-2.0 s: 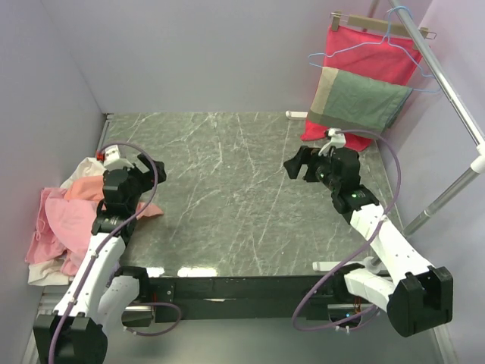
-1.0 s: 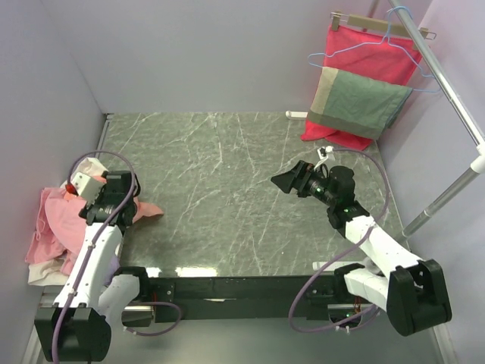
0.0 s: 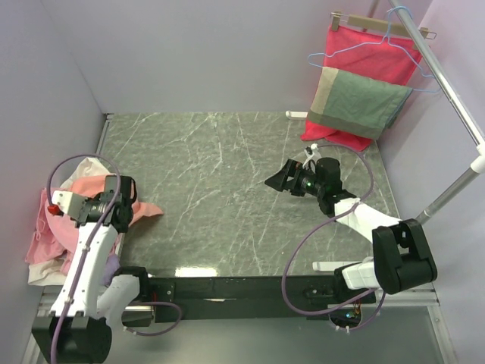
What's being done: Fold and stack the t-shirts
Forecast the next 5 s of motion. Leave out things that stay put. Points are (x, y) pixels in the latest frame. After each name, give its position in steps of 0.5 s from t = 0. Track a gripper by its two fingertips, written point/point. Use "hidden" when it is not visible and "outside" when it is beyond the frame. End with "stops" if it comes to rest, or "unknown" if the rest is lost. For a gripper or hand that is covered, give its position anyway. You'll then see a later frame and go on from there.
pink t-shirt: (70, 231) (77, 224) (246, 184) (297, 199) (291, 198) (278, 193) (273, 190) (273, 215) (272, 215) (270, 215) (268, 214)
robot's left gripper: (90, 218)/(90, 218) (110, 175)/(110, 175) (262, 173)/(262, 173) (232, 179)/(257, 181) (229, 175)/(248, 174) (225, 165)/(225, 165) (168, 154)/(168, 154) (180, 178)/(180, 178) (189, 176)/(189, 176) (192, 175)/(192, 175) (188, 181)/(188, 181)
robot's right gripper: (266, 181)/(280, 185) (266, 183)/(281, 187) (282, 176)/(300, 182) (295, 177)/(316, 183) (290, 197)/(306, 200) (287, 173)/(287, 173) (312, 160)/(312, 160) (291, 178)/(308, 178) (264, 212)/(282, 206) (259, 263)/(274, 256) (267, 256)/(267, 256)

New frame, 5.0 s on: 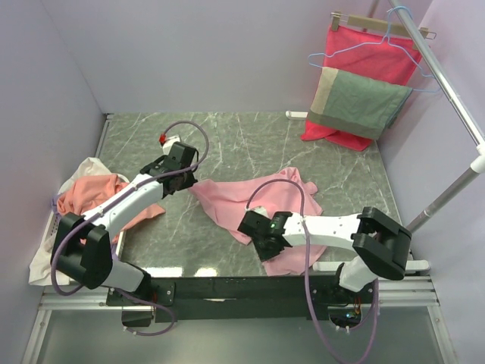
pink t-shirt: (269, 215) (244, 201) (226, 195) (232, 208) (236, 205) (240, 183) (241, 177) (241, 177) (236, 177) (231, 178) (227, 179)
robot's left gripper: (188, 181)/(188, 181) (166, 156)/(166, 156) (101, 148)/(101, 148) (130, 143)/(130, 143) (161, 154)/(161, 154) (165, 135)/(169, 133) (153, 136)/(175, 126) (192, 165)/(213, 159) (164, 159)/(183, 150) (166, 158)/(185, 149) (183, 150)/(202, 142)
robot's right gripper: (266, 257)/(266, 257) (294, 182)/(294, 182) (324, 173)/(324, 173) (327, 154)/(327, 154) (305, 153)/(305, 153) (280, 106)/(297, 106) (290, 130)/(314, 130) (286, 161)/(308, 163) (279, 188)/(298, 190) (275, 170)/(299, 170) (248, 134)/(268, 137)

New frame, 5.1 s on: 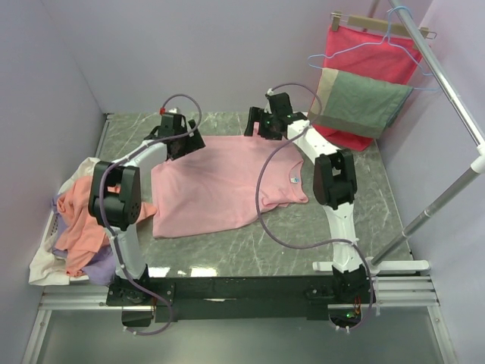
robot's left gripper: (185, 154)/(205, 145) (197, 164)/(217, 157) (196, 164)/(216, 157) (196, 167)/(215, 160) (194, 169)/(214, 162) (194, 169)/(214, 162) (192, 169)/(213, 162) (188, 173)/(208, 166) (190, 199)/(211, 192) (192, 209)/(214, 203) (191, 211)/(213, 205)
robot's right gripper: (245, 135)/(265, 138) (246, 134)/(264, 138) (255, 105)/(273, 109) (245, 117)/(264, 118) (246, 133)/(264, 135) (247, 127)/(265, 130) (252, 115)/(270, 119) (251, 133)/(270, 133) (274, 195)/(291, 195) (277, 211)/(288, 213) (275, 199)/(283, 201)

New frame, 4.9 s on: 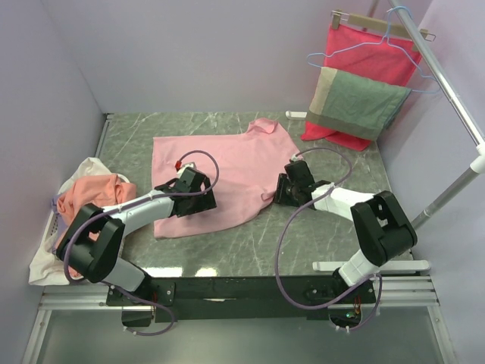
pink t-shirt: (224, 179) (224, 179) (233, 188) (246, 203) (251, 204) (251, 205) (250, 203) (235, 196) (222, 184) stops
robot's left gripper: (191, 211)/(213, 205) (191, 212)/(213, 206) (188, 205)/(211, 200) (193, 176)/(214, 171) (209, 167)/(231, 165) (254, 176)/(269, 178) (255, 178)/(271, 179) (235, 155)/(249, 149) (201, 145)/(216, 136) (188, 142)/(205, 133) (189, 144)/(206, 135)
robot's right gripper: (274, 200)/(284, 202) (282, 198)/(282, 198) (292, 212)/(292, 212) (294, 233)/(294, 233) (292, 242)/(292, 242) (291, 242)/(291, 242) (287, 241)/(287, 241) (287, 238)/(287, 238) (277, 214)/(277, 214) (296, 234)/(296, 234) (280, 205)/(305, 207)

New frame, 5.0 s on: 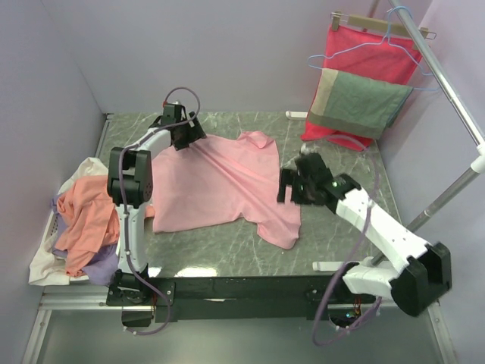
pink t-shirt: (222, 184) (222, 184) (223, 184) (229, 184) (226, 185) (226, 185) (226, 185) (234, 197) stops
robot's left gripper: (190, 145)/(206, 136) (203, 155)/(221, 147) (196, 175)/(215, 168) (187, 189)/(206, 181) (175, 190)/(196, 182) (171, 192)/(193, 183) (165, 215)/(186, 204) (163, 225)/(184, 215) (167, 179)/(190, 168) (155, 153)/(173, 140) (162, 144)/(179, 131)
robot's right gripper: (279, 198)/(304, 200) (250, 156)/(269, 158) (245, 141)/(263, 145) (261, 132)/(277, 138) (261, 132)/(278, 139) (242, 150)/(261, 152) (254, 194)/(274, 196) (262, 227)/(285, 227) (292, 173)/(314, 181) (287, 147)/(303, 157) (283, 135)/(298, 144)

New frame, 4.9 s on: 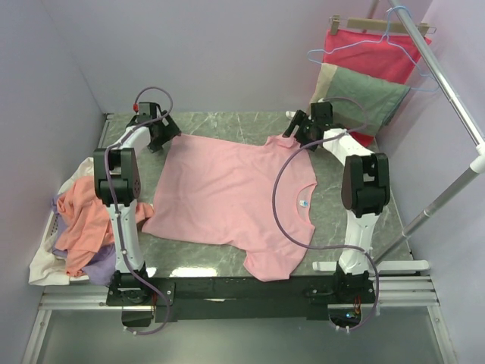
robot's left gripper: (162, 147)/(179, 135) (166, 140)/(180, 129) (170, 137)/(178, 130) (169, 135)/(182, 125) stops
robot's right gripper: (284, 136)/(300, 145) (281, 137)/(295, 146) (289, 134)/(290, 135) (288, 136)/(300, 141) (290, 124)/(303, 131) (293, 131)/(304, 138) (287, 134)/(300, 139) (288, 139)/(291, 140) (294, 135)/(306, 141) (293, 128)/(307, 134) (284, 131)/(299, 136)

